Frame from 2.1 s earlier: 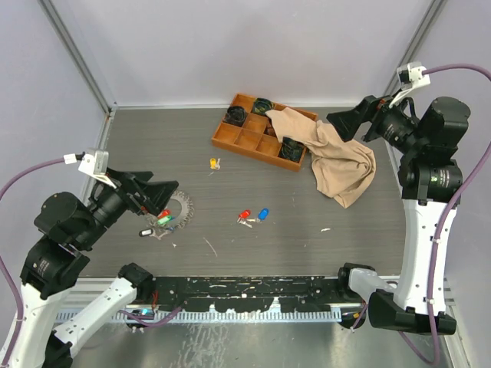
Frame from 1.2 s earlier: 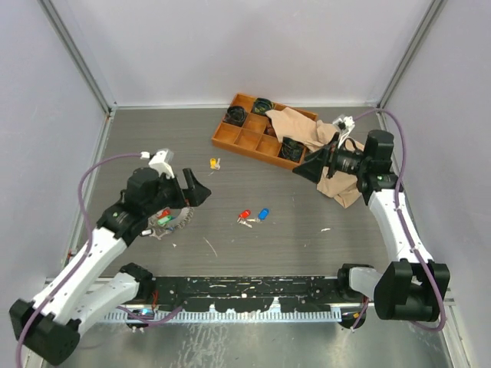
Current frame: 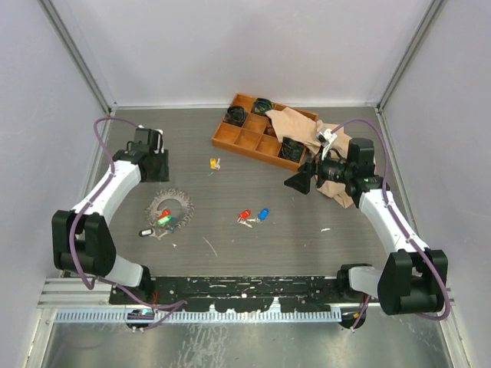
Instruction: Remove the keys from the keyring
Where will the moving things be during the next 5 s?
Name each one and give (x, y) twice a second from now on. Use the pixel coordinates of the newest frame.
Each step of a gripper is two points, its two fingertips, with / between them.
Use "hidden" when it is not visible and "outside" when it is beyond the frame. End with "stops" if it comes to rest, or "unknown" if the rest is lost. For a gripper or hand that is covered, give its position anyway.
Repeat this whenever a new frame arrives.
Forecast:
large metal keyring with tagged keys: (170, 212) (170, 212) (170, 212) (182, 199) (202, 190) (210, 197) (210, 208) stops
robot's left gripper: (154, 180)/(165, 179) (151, 195)/(158, 197) (154, 198)/(160, 199) (160, 196)/(161, 196) (189, 200)/(189, 200) (200, 212)/(201, 211) (191, 212)/(209, 210) (191, 185)/(203, 181) (196, 189)/(204, 186) (202, 189)/(202, 189) (204, 181)/(204, 180)
robot's right gripper: (286, 182)/(298, 169) (282, 183)/(294, 170) (279, 185)/(291, 171) (279, 186)/(290, 171) (273, 197)/(280, 180) (265, 206)/(270, 192) (264, 204)/(269, 190) (264, 205)/(269, 189) (264, 206)/(270, 190) (264, 206)/(270, 191) (255, 210)/(260, 197)

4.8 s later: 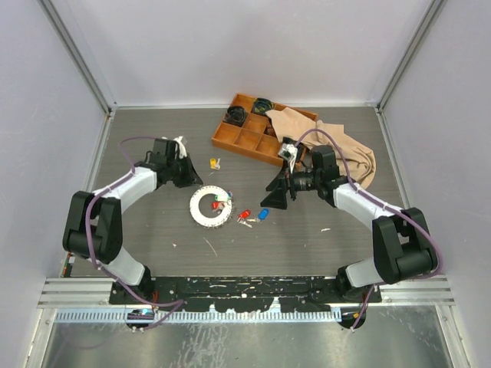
large metal keyring with tagged keys: (211, 206) (214, 208) (218, 197) (220, 193) (221, 193) (224, 193) (238, 189) (248, 197) (250, 202) (245, 202) (232, 186)
robot's left gripper: (201, 183)/(202, 183) (210, 183)/(210, 183) (212, 181)/(213, 181) (215, 182)/(216, 182) (218, 178)/(219, 179) (221, 178)/(222, 178) (215, 169)/(231, 178) (231, 172)/(239, 182) (242, 189)/(246, 195) (244, 195)/(244, 196) (227, 176)/(229, 177)
robot's right gripper: (261, 204)/(265, 190) (243, 204)/(249, 194) (232, 200)/(238, 189) (230, 196)/(235, 182) (229, 193)/(231, 187) (231, 192)/(231, 192) (252, 185)/(252, 185) (263, 193)/(263, 193) (263, 196)/(263, 195) (264, 198)/(264, 195) (270, 201)/(273, 178)

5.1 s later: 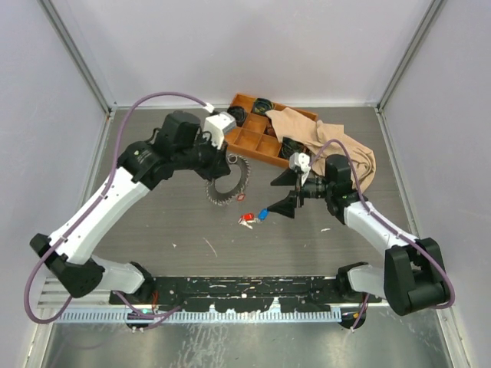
large metal keyring with tagged keys: (228, 180) (229, 189) (231, 192) (233, 193) (234, 191) (234, 191) (233, 190) (234, 188) stops
robot's left gripper: (228, 170)/(230, 171) (232, 177)/(233, 180) (235, 183)/(236, 186) (237, 184)/(238, 187) (239, 182)/(239, 185) (237, 183)/(237, 186) (236, 182)/(236, 185) (237, 180)/(238, 183) (238, 177)/(239, 180) (239, 175)/(240, 178) (232, 179)/(234, 182)
robot's right gripper: (267, 207)/(270, 184) (260, 204)/(264, 181) (256, 208)/(257, 187) (255, 213)/(254, 198) (254, 209)/(253, 201) (253, 206)/(253, 203) (253, 205)/(252, 204) (252, 206)/(251, 203) (251, 206)/(251, 201) (251, 202)/(250, 199) (251, 201)/(251, 200)

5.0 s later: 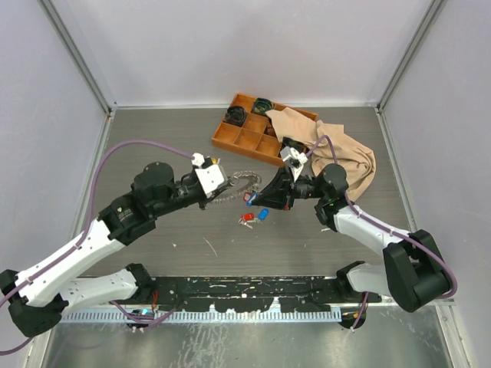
large metal keyring with tagged keys: (236, 187) (238, 198) (237, 210) (233, 210) (228, 220) (229, 230) (228, 232) stops
robot's left gripper: (232, 179)/(233, 182) (228, 192)/(230, 194) (231, 202)/(233, 204) (224, 202)/(226, 203) (213, 209)/(220, 211) (205, 208)/(220, 212) (218, 211)/(228, 214) (214, 209)/(225, 211) (214, 211)/(225, 213) (215, 215)/(227, 217) (211, 212)/(224, 216)
robot's right gripper: (251, 201)/(251, 200) (252, 206)/(252, 205) (253, 215)/(253, 215) (248, 214)/(248, 214) (244, 218)/(244, 218) (243, 218)/(244, 218) (236, 218)/(237, 218) (235, 220)/(236, 220) (232, 218)/(235, 219) (228, 215)/(231, 215) (231, 213)/(235, 214)

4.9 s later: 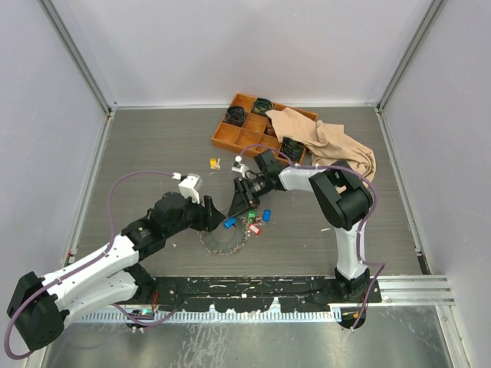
robot's left gripper: (211, 212)/(224, 215) (214, 217)/(223, 220) (213, 217)/(219, 218) (209, 216)/(215, 218) stops
robot's right gripper: (229, 215)/(233, 216) (242, 208)/(241, 198) (240, 215)/(237, 211) (239, 214)/(234, 209) (237, 215)/(230, 211) (236, 216)/(228, 212) (237, 216)/(231, 213) stops

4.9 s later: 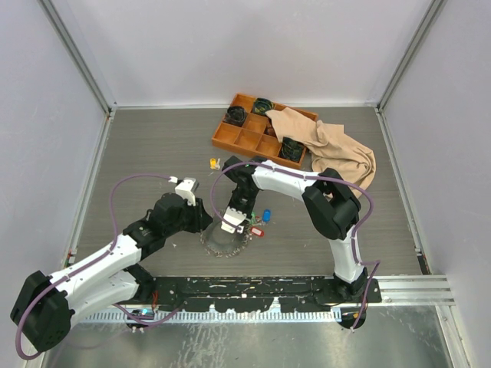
large metal keyring with tagged keys: (226, 233) (226, 233) (226, 233) (226, 233) (227, 233) (227, 233) (227, 234) (227, 234) (226, 233) (230, 229) (235, 224)
robot's left gripper: (205, 217)/(211, 218) (206, 217)/(211, 218) (206, 217)/(212, 218) (206, 218)/(211, 219) (206, 218)/(211, 219) (206, 218)/(212, 219) (206, 218)/(212, 219) (206, 218)/(211, 219) (206, 218)/(212, 219) (209, 213)/(221, 218) (216, 205)/(227, 219)
robot's right gripper: (239, 217)/(232, 214) (238, 218)/(231, 215) (239, 218)/(233, 216) (239, 216)/(235, 215) (240, 216)/(238, 215) (243, 216)/(238, 214) (241, 217)/(235, 215) (239, 220)/(238, 219) (239, 217)/(239, 217) (243, 208)/(242, 207) (249, 206)/(249, 205)

